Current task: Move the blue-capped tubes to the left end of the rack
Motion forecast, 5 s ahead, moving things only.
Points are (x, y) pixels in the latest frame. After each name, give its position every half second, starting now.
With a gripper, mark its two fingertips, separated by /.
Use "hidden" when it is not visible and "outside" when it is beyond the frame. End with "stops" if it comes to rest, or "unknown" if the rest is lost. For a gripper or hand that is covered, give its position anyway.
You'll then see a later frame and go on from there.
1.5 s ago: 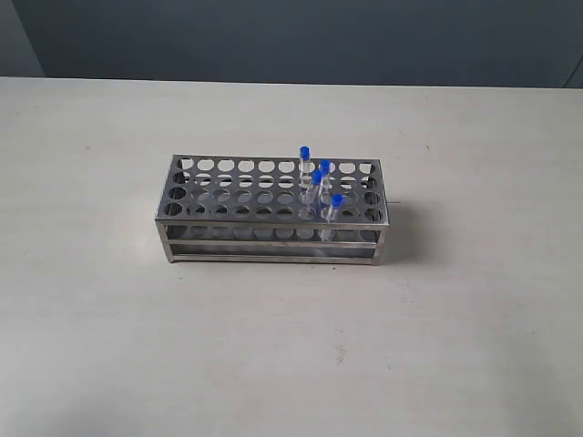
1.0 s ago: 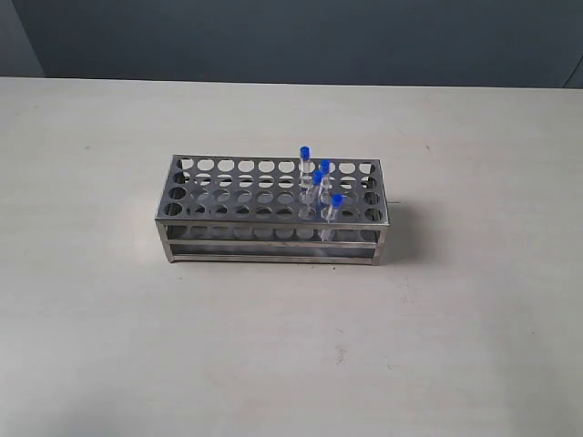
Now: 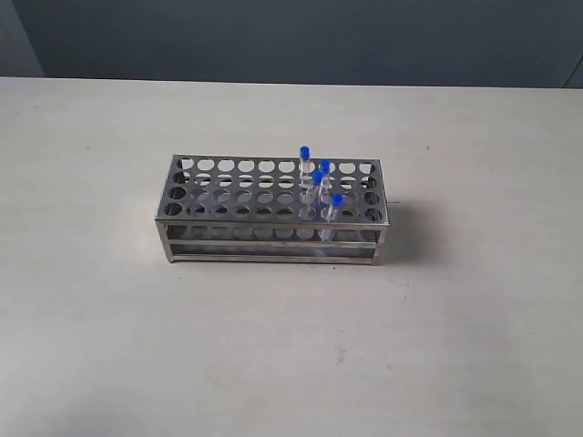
blue-capped clear tube: (331, 218) (331, 218) (331, 218) (331, 218) (328, 218) (329, 212) (272, 112) (194, 96) (185, 141) (189, 164) (190, 176)
robot's right gripper: outside (383, 53)/(409, 37) (334, 200)/(351, 176) (332, 207)/(351, 187) (320, 207)/(332, 195) (318, 196)/(325, 189) (263, 70)/(273, 60) (166, 67)/(176, 58) (171, 115)/(180, 107) (175, 143)/(184, 135) (231, 64)/(259, 43)

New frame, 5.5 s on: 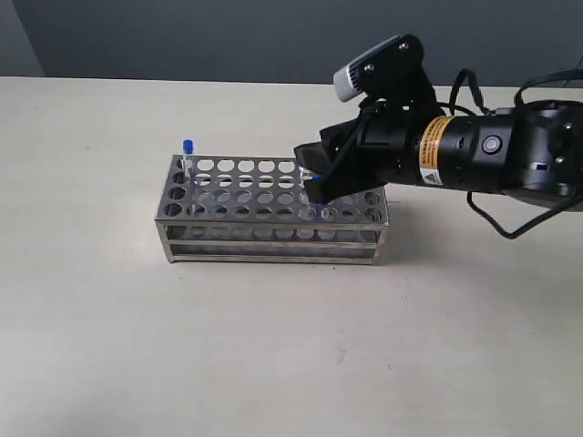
blue-capped clear tube: (310, 202) (310, 202) (309, 197) (299, 188) (253, 176) (207, 165) (181, 164) (184, 181) stops
robot's right gripper: (298, 151)/(324, 134) (302, 187)/(326, 172) (298, 187)/(314, 176) (300, 151)/(309, 145) (239, 70)/(249, 62) (159, 114)/(169, 106) (169, 144)/(178, 135) (173, 157)/(196, 135) (298, 86)/(325, 69) (310, 155)/(338, 137) (307, 177)/(333, 159)

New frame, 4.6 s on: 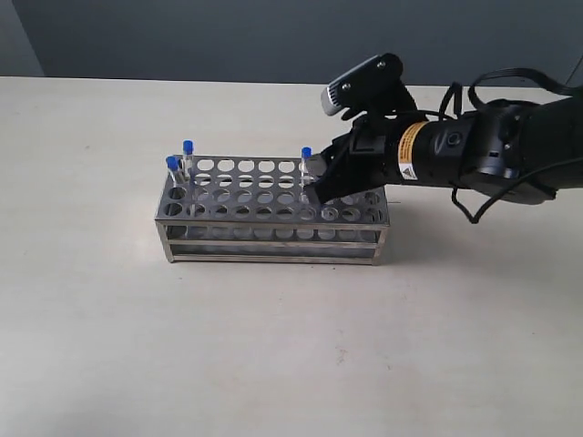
blue-capped clear tube: (325, 191) (325, 191) (313, 182) (253, 137) (189, 154) (178, 165) (181, 170) (183, 174) (184, 181) (184, 190) (185, 199)
robot's right gripper: (309, 165)/(337, 146) (307, 179)/(333, 161) (321, 166)/(329, 160) (269, 75)/(279, 68) (158, 124)/(168, 115) (152, 156)/(161, 147) (162, 143)/(170, 134) (165, 148)/(173, 139) (167, 151)/(175, 142) (159, 150)/(167, 140) (166, 174)/(173, 164)

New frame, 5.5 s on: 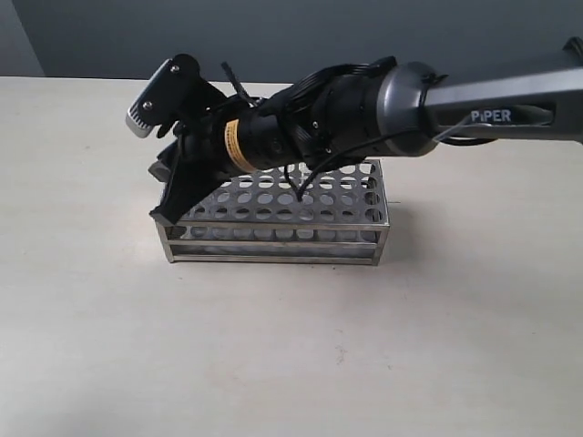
blue-capped clear tube: (305, 179) (305, 179) (305, 179) (305, 179) (305, 179) (305, 179) (297, 133) (191, 169) (179, 179) (177, 192) (175, 197)
robot's right gripper: (158, 175)/(165, 166) (146, 185)/(153, 175) (142, 178)/(158, 156) (279, 114)/(306, 99) (292, 154)/(327, 134) (300, 156)/(308, 151) (281, 104)/(290, 98) (173, 137)/(182, 128) (158, 147)/(166, 138) (151, 163)/(159, 153) (150, 166)/(158, 156)

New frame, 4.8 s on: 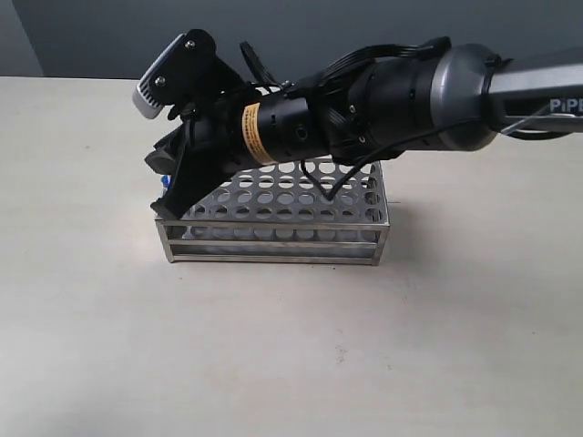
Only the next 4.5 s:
blue-capped clear tube: (177, 194) (173, 202) (178, 213) stops
robot's right gripper: (152, 162)/(160, 152) (148, 171)/(156, 162) (173, 112)/(181, 104) outside outside outside outside outside stops

